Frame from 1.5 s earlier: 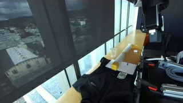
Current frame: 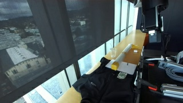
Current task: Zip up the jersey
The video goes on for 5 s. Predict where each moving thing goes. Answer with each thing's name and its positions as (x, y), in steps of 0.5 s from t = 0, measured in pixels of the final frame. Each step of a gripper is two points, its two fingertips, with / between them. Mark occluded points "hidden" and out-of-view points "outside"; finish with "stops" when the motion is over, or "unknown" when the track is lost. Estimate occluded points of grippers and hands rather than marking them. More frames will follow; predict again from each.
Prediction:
gripper: (157, 42)/(153, 43) (149, 45)/(145, 48) (134, 53)/(129, 57) (125, 56)/(120, 60) (121, 58)/(117, 62) (118, 62)/(115, 66) (118, 65)/(115, 69) (117, 68)/(115, 73) (115, 70)/(112, 75) (113, 71)/(111, 76) (114, 72)/(112, 78)

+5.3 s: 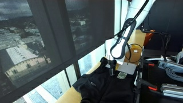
small zipper pull: (114, 75) (114, 75) (113, 75) (113, 75) (111, 77) (107, 84) (102, 90) (96, 96) (93, 98) hidden hidden
gripper: (115, 71)/(112, 77) (115, 71)/(113, 76) (114, 73)/(114, 75) (114, 74)/(114, 74) (112, 76)/(112, 76) (109, 81)/(109, 81) (104, 88)/(104, 88) (100, 90)/(100, 90) (98, 94)/(98, 95) (96, 100)/(96, 101) outside

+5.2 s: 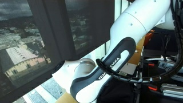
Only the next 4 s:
gripper: outside outside (88, 102)/outside (87, 92)/outside (93, 78)/(87, 89) (102, 66)/(97, 74) (115, 55)/(111, 61) (116, 49)/(113, 55) (113, 47)/(110, 52)

